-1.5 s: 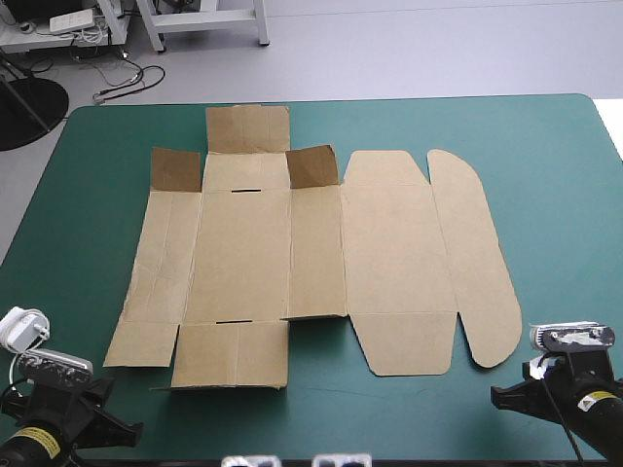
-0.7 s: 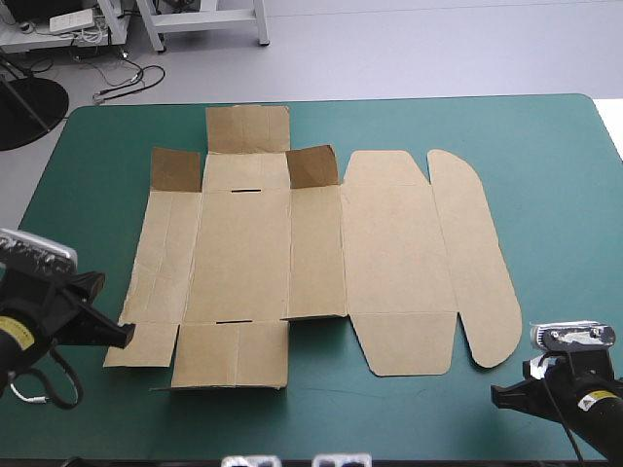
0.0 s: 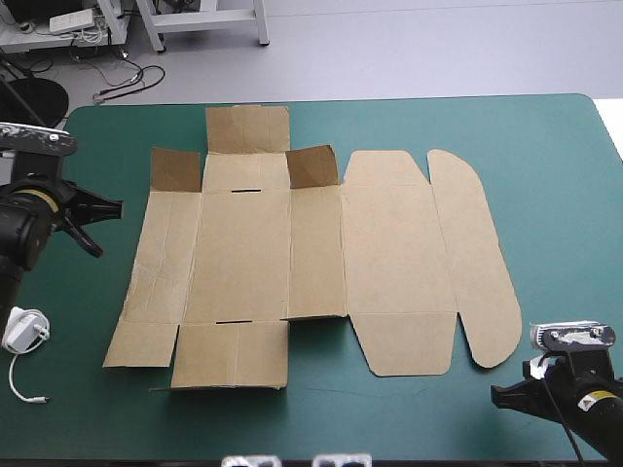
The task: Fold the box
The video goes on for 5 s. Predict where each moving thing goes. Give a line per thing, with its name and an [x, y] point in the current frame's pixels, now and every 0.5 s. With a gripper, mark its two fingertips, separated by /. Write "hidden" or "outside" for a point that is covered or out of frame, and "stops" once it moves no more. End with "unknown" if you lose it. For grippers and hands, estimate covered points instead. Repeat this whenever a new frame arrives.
brown cardboard box: [315, 255] [315, 255] [315, 255] [315, 255] [315, 255] [316, 255] [318, 254] [311, 254] [324, 269] [346, 302] [340, 321]
left gripper: [73, 186]/[67, 184] [77, 219]/[72, 220] [80, 253]/[77, 257] [113, 263]/[95, 273] [147, 276]/[114, 292] [166, 286]/[140, 301] [174, 283]/[160, 292] [171, 272]/[168, 276] [205, 221]/[203, 220] [255, 188]/[256, 182] [298, 204]/[298, 197]
right gripper: [524, 366]/[529, 363] [524, 366]/[529, 363] [524, 366]/[529, 363] [524, 366]/[529, 363] [523, 366]/[528, 363] [523, 367]/[528, 365] [523, 369]/[528, 366] [523, 370]/[528, 367] [521, 368]/[526, 365] [518, 363]/[523, 360] [526, 338]/[531, 333]

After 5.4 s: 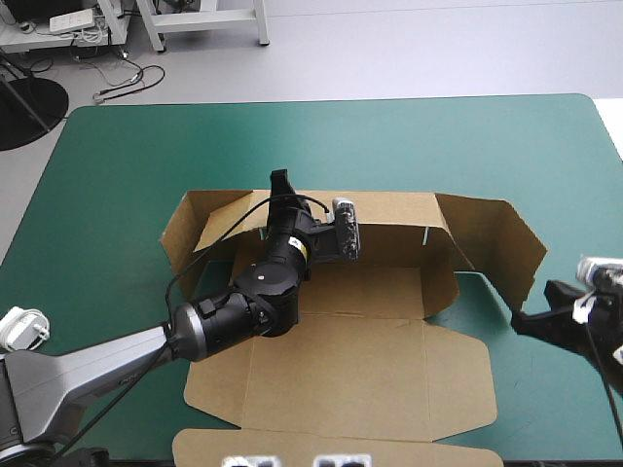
brown cardboard box: [346, 321] [346, 321] [346, 321] [338, 323] [332, 325] [331, 324] [331, 323] [331, 323] [344, 322] stops
left gripper: [303, 210]/[303, 204] [302, 212]/[302, 206] [301, 213]/[301, 207] [300, 213]/[300, 207] [300, 214]/[300, 208] [301, 213]/[301, 207] [303, 212]/[303, 206] [303, 210]/[303, 205] [310, 208]/[310, 202] [319, 205]/[320, 190] [330, 220]/[333, 184]
right gripper: [546, 287]/[550, 281] [517, 215]/[519, 209] [492, 185]/[493, 179] [475, 231]/[475, 225] [456, 266]/[456, 260] [444, 278]/[445, 272] [437, 281]/[438, 275] [428, 278]/[429, 272] [436, 262]/[443, 258] [441, 256]/[449, 253] [442, 257]/[449, 254]

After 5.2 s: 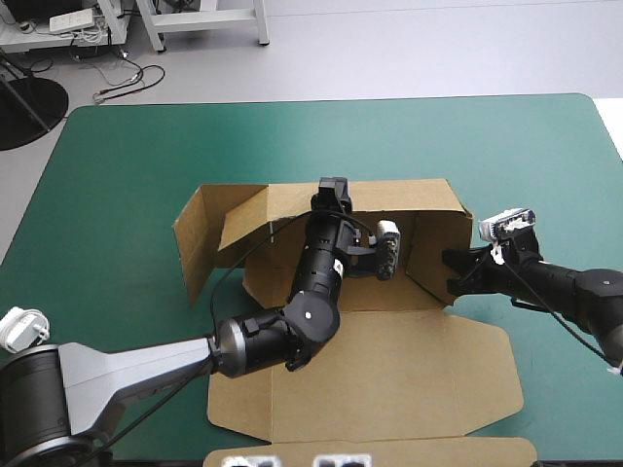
brown cardboard box: [349, 322] [351, 319] [359, 312] [364, 310] [371, 315] [378, 320] [380, 321] [379, 320] [372, 309] [334, 223] [326, 204]
left gripper: [335, 229]/[338, 184] [347, 227]/[355, 201] [275, 162]/[251, 141] [162, 147]/[122, 140] [150, 158]/[118, 151] [138, 169]/[114, 163] [143, 176]/[129, 172] [156, 183]/[148, 182] [135, 183]/[131, 187] [118, 163]/[115, 168] [145, 127]/[143, 133]
right gripper: [442, 258]/[449, 254] [446, 256]/[453, 253] [458, 257]/[464, 256] [457, 235]/[465, 236] [450, 201]/[465, 202] [443, 168]/[465, 169] [442, 194]/[468, 194] [434, 221]/[454, 220] [420, 211]/[430, 210] [421, 140]/[428, 140] [423, 119]/[431, 119]

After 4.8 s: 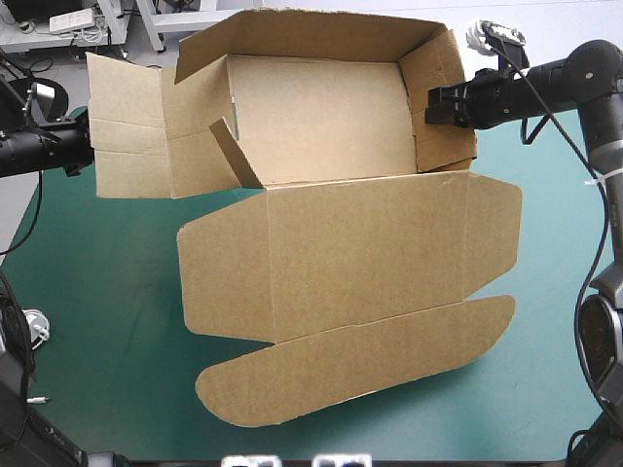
brown cardboard box: [324, 202] [331, 209] [331, 207] [332, 204] [331, 203] [323, 209] [316, 214] [310, 225] [309, 257] [312, 295] [315, 312]
left gripper: [131, 133]/[129, 139] [172, 115]/[171, 121] [190, 115]/[189, 122] [208, 116]/[207, 123] [222, 118]/[221, 125] [221, 125]/[220, 132] [221, 132]/[220, 139] [219, 143]/[218, 150] [215, 174]/[209, 178] [220, 212]/[212, 213] [233, 228]/[226, 228]
right gripper: [425, 119]/[433, 119] [419, 119]/[427, 119] [413, 115]/[421, 115] [408, 111]/[416, 112] [402, 109]/[410, 110] [395, 116]/[404, 117] [388, 122]/[397, 125] [382, 133]/[391, 135] [380, 161]/[388, 162] [376, 196]/[383, 196] [371, 219]/[377, 218]

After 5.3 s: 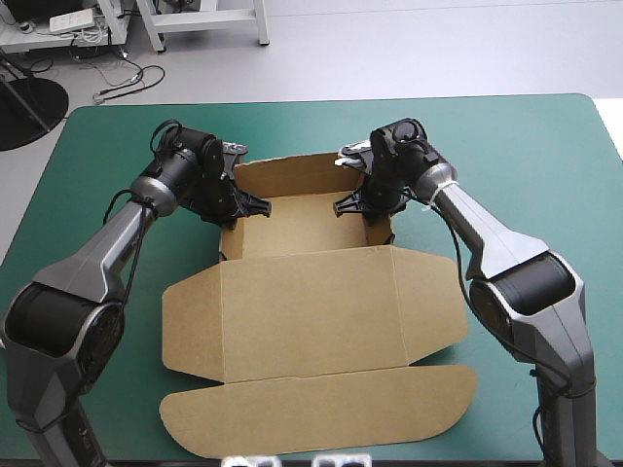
brown cardboard box: [313, 313] [314, 312] [313, 310] [312, 290] [311, 288] [311, 288] [318, 295] [379, 279] [443, 267] [472, 281] [502, 295]
left gripper: [235, 229]/[228, 228] [255, 234]/[223, 229] [254, 206]/[220, 203] [240, 163]/[207, 162] [194, 180]/[163, 177] [145, 203]/[118, 197] [122, 296]/[108, 292] [109, 350]/[103, 348] [104, 354]/[99, 352] stops
right gripper: [369, 224]/[376, 223] [369, 221]/[392, 216] [363, 184]/[390, 178] [378, 152]/[405, 146] [379, 165]/[405, 162] [379, 181]/[403, 181] [376, 198]/[391, 197] [439, 188]/[447, 186] [510, 180]/[521, 181] [544, 191]/[560, 195] [578, 203]/[599, 209]

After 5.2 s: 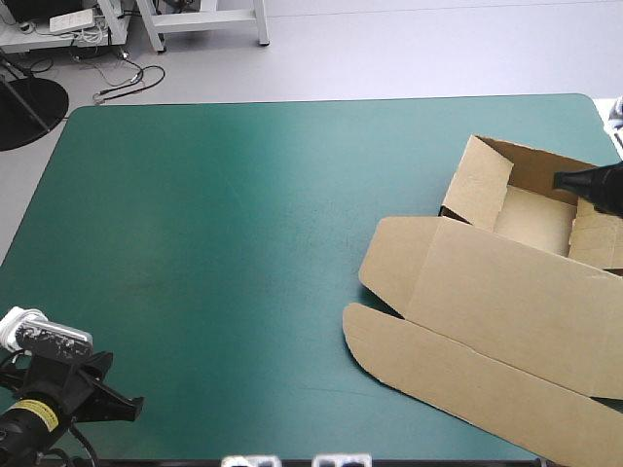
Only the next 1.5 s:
right gripper: [595, 208]/[618, 216] [548, 305]/[570, 299] [531, 376]/[543, 372] [534, 376]/[543, 372]

